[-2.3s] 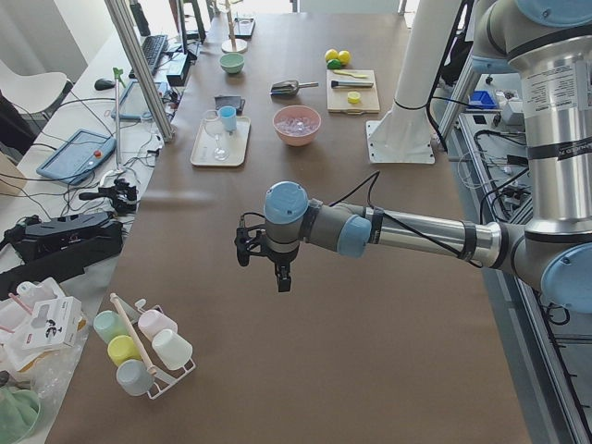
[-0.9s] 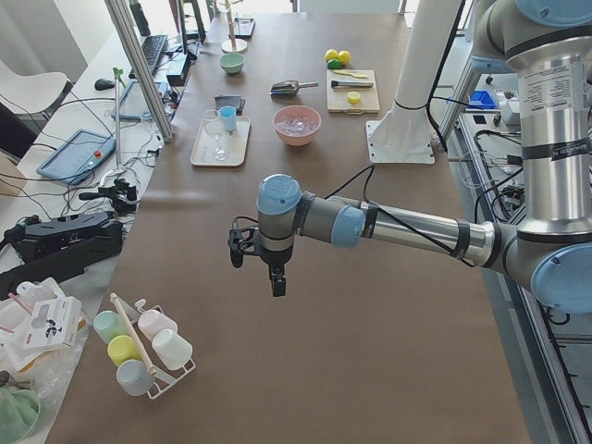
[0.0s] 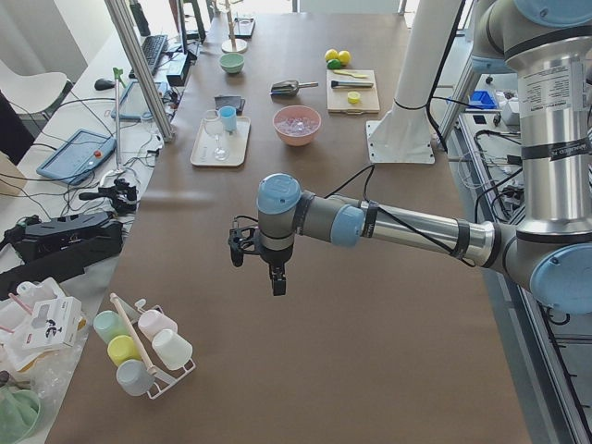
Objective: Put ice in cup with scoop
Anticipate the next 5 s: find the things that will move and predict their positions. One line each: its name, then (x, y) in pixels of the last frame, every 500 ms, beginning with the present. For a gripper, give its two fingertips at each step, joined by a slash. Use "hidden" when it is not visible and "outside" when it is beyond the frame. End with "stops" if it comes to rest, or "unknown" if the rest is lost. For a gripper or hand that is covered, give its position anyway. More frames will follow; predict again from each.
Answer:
robot's left gripper: (277, 293)/(273, 263) (277, 292)/(273, 262) (275, 288)/(272, 258) (263, 258)/(268, 230) (261, 226)/(274, 202) (263, 207)/(278, 187) (263, 185)/(281, 168) (268, 170)/(288, 158) (265, 160)/(287, 155) (270, 153)/(293, 152) (274, 149)/(296, 149)
robot's right gripper: (295, 5)/outside (294, 8)/(294, 1) (298, 27)/(297, 20) (300, 50)/(300, 43) (307, 70)/(307, 61) (315, 83)/(315, 73) (318, 90)/(317, 79) (317, 93)/(316, 83) (317, 94)/(317, 84) (317, 93)/(317, 88) (317, 92)/(317, 89)

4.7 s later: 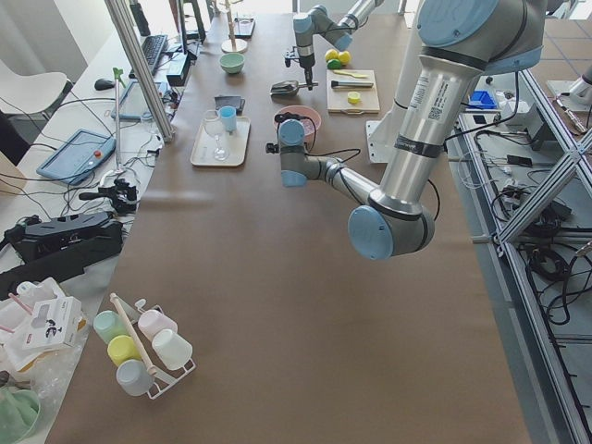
metal scoop: (290, 88) (290, 86) (282, 76) (275, 65) (281, 64) (287, 64) (297, 68) (307, 72) (313, 77) (313, 85) (315, 92)
robot's right gripper: (317, 92)/(317, 89) (318, 91)/(318, 89) (314, 80)/(313, 77) (303, 64)/(301, 62) (306, 59)/(303, 57) (311, 52)/(308, 51) (322, 50)/(318, 49) (333, 52)/(329, 52) (332, 56)/(329, 55) (333, 64)/(329, 62) (336, 67)/(332, 66)

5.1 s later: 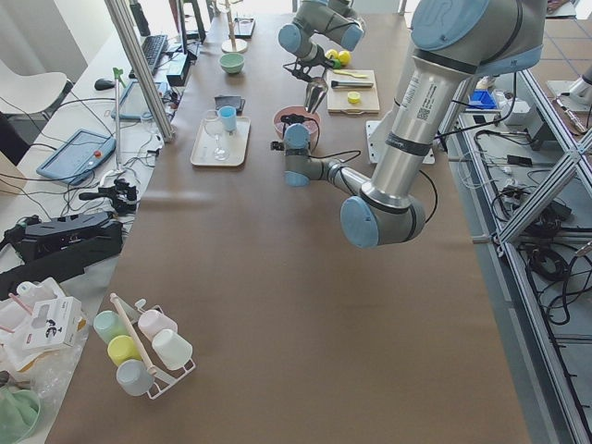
metal scoop: (316, 93) (315, 98) (313, 102) (310, 106) (306, 110) (301, 113) (298, 116) (299, 118) (302, 118) (304, 118) (307, 118)
robot's right gripper: (336, 68)/(332, 67) (334, 71)/(330, 69) (331, 76)/(327, 75) (331, 84)/(327, 82) (328, 90)/(324, 89) (324, 96)/(320, 95) (320, 101)/(316, 100) stops

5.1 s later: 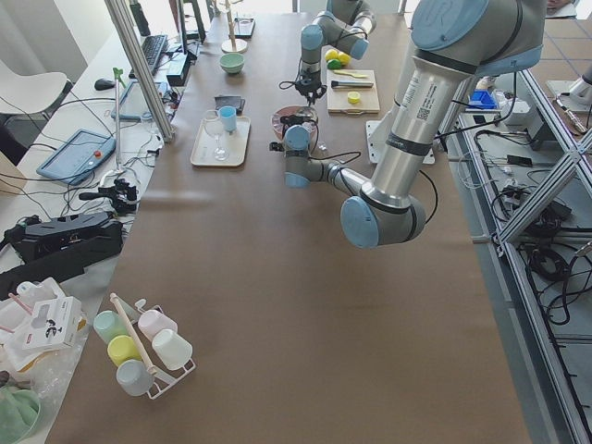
metal scoop: (307, 117) (310, 117) (311, 116) (307, 110) (303, 104) (299, 98) (294, 94) (290, 90) (276, 82) (271, 79) (266, 77)
robot's left gripper: (276, 148)/(296, 149) (276, 148)/(297, 149) (276, 147)/(297, 148) (277, 148)/(298, 149) (278, 150)/(300, 150) (282, 151)/(304, 151) (282, 165)/(306, 162) (276, 196)/(301, 187) (271, 234)/(294, 218) (270, 280)/(287, 255) (276, 326)/(285, 292)
robot's right gripper: (319, 105)/(314, 104) (319, 107)/(315, 106) (323, 106)/(318, 106) (319, 101)/(315, 101) (315, 97)/(311, 97) (310, 93)/(305, 93) (307, 90)/(302, 90) (305, 88)/(301, 88) (299, 82)/(296, 81) (296, 76)/(294, 74) (294, 75)/(293, 74)

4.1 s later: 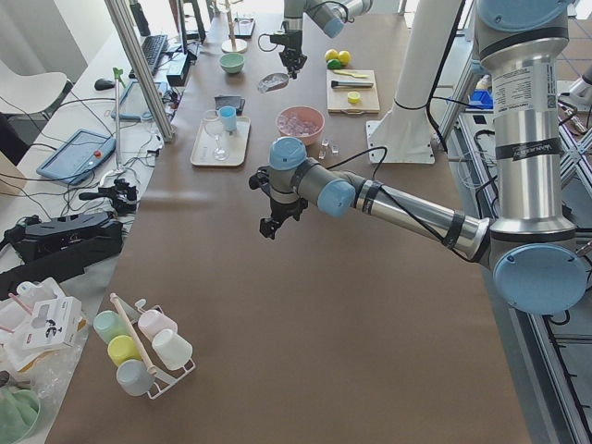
metal scoop: (275, 81) (270, 79) (265, 76) (261, 74) (254, 80) (248, 87) (242, 93) (243, 93) (244, 93) stops
robot's left gripper: (271, 238)/(294, 221) (270, 286)/(286, 259) (277, 328)/(286, 295) (278, 334)/(285, 300) (277, 333)/(285, 299) (278, 331)/(286, 297) (279, 329)/(287, 295) stops
robot's right gripper: (299, 81)/(295, 80) (295, 76)/(294, 74) (294, 75)/(293, 74) (290, 78)/(289, 76) (283, 86)/(282, 84) (281, 92)/(281, 90) (273, 92)/(272, 90) (272, 91)/(272, 89) (274, 91)/(274, 89) (277, 90)/(277, 88) (280, 89)/(280, 87)

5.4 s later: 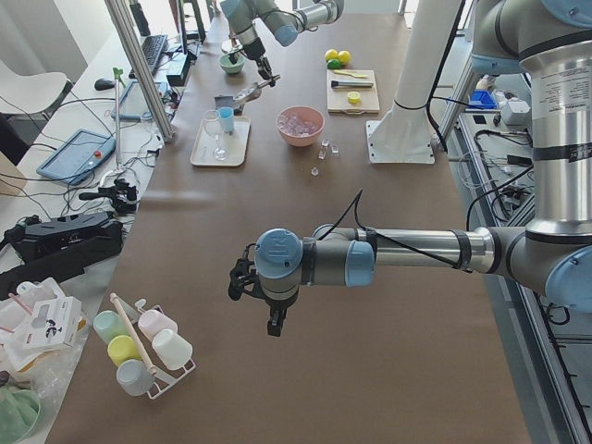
metal scoop: (250, 92) (248, 92) (247, 91) (247, 90) (249, 90) (250, 89) (263, 75) (278, 69) (285, 70) (290, 74) (290, 79)
robot's right gripper: (277, 89)/(278, 87) (272, 84)/(273, 83) (273, 84)/(274, 82) (273, 84)/(275, 82) (276, 83)/(277, 82) (277, 82)/(278, 81) (290, 71)/(291, 70) (306, 66)/(306, 64) (315, 71)/(315, 69) (317, 77)/(317, 74) (318, 84)/(318, 82)

